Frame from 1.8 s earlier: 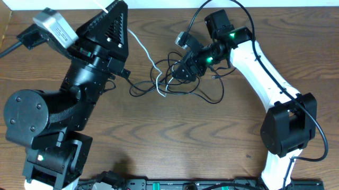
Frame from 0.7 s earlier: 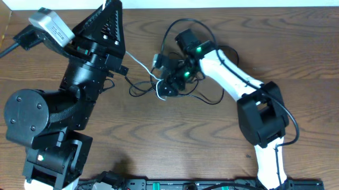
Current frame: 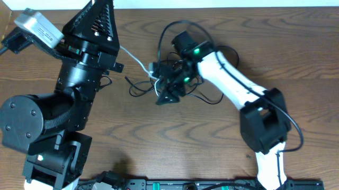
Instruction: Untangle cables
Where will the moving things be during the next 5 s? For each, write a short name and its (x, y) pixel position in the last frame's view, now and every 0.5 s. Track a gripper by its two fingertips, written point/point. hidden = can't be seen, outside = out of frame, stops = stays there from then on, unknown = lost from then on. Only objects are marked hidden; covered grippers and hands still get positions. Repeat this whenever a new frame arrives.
white cable: (143, 66) (190, 58) (230, 51) (231, 51) (207, 57) (221, 45) (235, 33) (286, 55) (314, 70) (314, 65) (308, 59)
black cable: (167, 80) (179, 79) (201, 83) (253, 102) (245, 108) (244, 108) (244, 108) (247, 109) stops
black cable: (193, 78) (202, 73) (219, 75) (253, 94) (241, 92) (240, 92) (240, 91) (242, 91) stops
robot's left gripper: outside (116, 17)/(117, 17) (127, 33)/(128, 33) (127, 39)/(134, 38) (123, 51)/(146, 48) (127, 51)/(151, 49) (124, 51)/(155, 49) (124, 51)/(155, 49) (126, 52)/(157, 50) (178, 66)/(200, 69) (223, 89)/(239, 103)
robot's right gripper: (157, 103)/(156, 89) (175, 63)/(175, 63) (244, 12)/(244, 12) (232, 8)/(232, 8) (198, 29)/(198, 29) outside outside outside outside (333, 7)/(333, 7) (330, 13)/(330, 13)

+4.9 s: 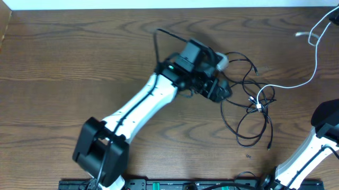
white cable: (308, 59) (309, 58) (310, 58) (310, 57) (307, 56) (289, 53) (254, 47) (241, 36) hidden (313, 39) (316, 46)
robot's left gripper: (216, 84)/(233, 96) (244, 95)/(256, 111) (248, 90)/(260, 105) (257, 92)/(269, 105) (253, 92)/(259, 96) (227, 68)/(228, 68) (224, 47)/(225, 48) (201, 20)/(202, 20) (197, 17)/(222, 19) (186, 50)/(210, 54) (186, 51)/(209, 54)
robot's right gripper: (330, 12)/(330, 12) (328, 16)/(328, 16) (327, 18)/(327, 18) (327, 18)/(327, 18) (326, 19)/(326, 19) (308, 19)/(308, 19) (243, 21)/(243, 21) (236, 10)/(236, 10) outside outside outside

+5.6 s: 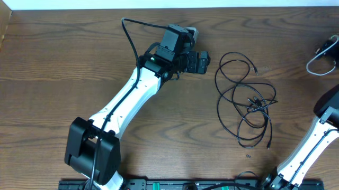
white cable: (324, 59) (317, 69) (310, 78) (310, 78) (310, 78) (313, 76) (324, 49) (324, 40) (314, 52) stops
robot's left gripper: (186, 56)/(209, 60) (186, 57)/(209, 61) (186, 56)/(209, 61) (186, 56)/(209, 62) (186, 56)/(209, 62) (186, 56)/(209, 62) (186, 56)/(209, 62) (186, 56)/(209, 62) (195, 64)/(218, 75) (248, 92)/(264, 111) (262, 98)/(267, 104)
robot's right gripper: (319, 60)/outside (337, 81)/outside (304, 55)/(330, 63) (305, 53)/(330, 53) (301, 68)/(320, 67) (310, 69)/(311, 69) outside outside (326, 25)/outside (316, 37)/outside (315, 39)/outside

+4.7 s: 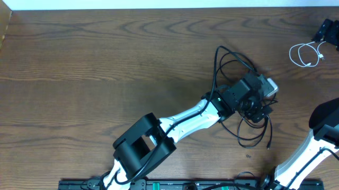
black cable: (249, 110) (247, 109) (168, 83) (177, 68) (170, 61) (156, 52) (154, 50) (156, 47) (155, 56) (153, 74) (162, 86)
black cable: (244, 91) (243, 90) (188, 71) (185, 68) (176, 64) (162, 58) (160, 62) (183, 47) (196, 53) (191, 55) (193, 50)
robot's left gripper: (260, 91)/(274, 110) (260, 99)/(261, 100) (179, 63)/(180, 63) (184, 39)/(184, 40) (169, 32)/(170, 32) (153, 18)/(153, 17) (152, 16)/(152, 15) (115, 11)/(115, 11) (99, 20)/(99, 19) (123, 53)/(124, 53) (125, 61)/(139, 55)
robot's right gripper: (316, 38)/outside (314, 40)/outside (263, 29)/(283, 34) (227, 30)/(246, 28) (202, 39)/(217, 34) (174, 53)/(188, 44) (179, 46)/(183, 45) (215, 47)/(215, 47) (224, 61)/(224, 61) (218, 45)/(218, 45) (212, 39)/(212, 39)

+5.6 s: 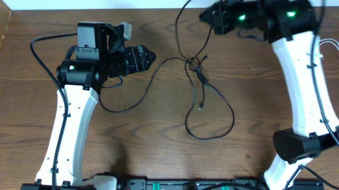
black cable: (172, 100) (181, 101) (190, 103) (192, 103) (192, 103) (176, 98) (163, 91) (148, 87) (133, 83) (143, 86) (150, 89)
black cable: (195, 45) (210, 46) (226, 47) (228, 47) (228, 46) (222, 37) (249, 40) (250, 42) (251, 44) (261, 65) (243, 69)
robot's left gripper: (138, 59)/(155, 56) (141, 60)/(158, 57) (180, 64)/(198, 68) (195, 70)/(212, 76) (201, 70)/(215, 77) (177, 65)/(178, 65) (138, 66)/(139, 66) (121, 66)/(122, 66) (96, 66)/(97, 66) (126, 54)/(128, 54) (124, 48)/(126, 48)
robot's right gripper: (203, 14)/(203, 14) outside outside outside outside outside outside outside outside outside (318, 1)/(334, 3)

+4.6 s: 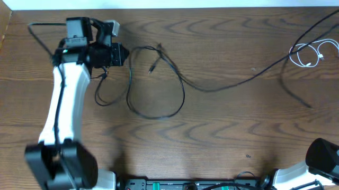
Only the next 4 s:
black cable: (146, 87) (151, 90) (151, 90) (151, 90) (151, 90) (151, 90) (151, 90) (152, 91) (159, 94)
black cable: (262, 69) (240, 69) (218, 64) (212, 63) (212, 63) (212, 63) (212, 63) (213, 61) (216, 66)
robot's left gripper: (126, 52)/(128, 52) (124, 50)/(127, 51) (123, 53)/(130, 54) (123, 58)/(129, 58) (121, 59)/(128, 59) stops
robot's right gripper: outside (312, 2)/(332, 5) (251, 19)/(270, 17) (192, 54)/(205, 46) (183, 69)/(193, 63) (175, 81)/(182, 76) (178, 77)/(178, 77) (179, 75)/(179, 75) (191, 47)/(191, 47)

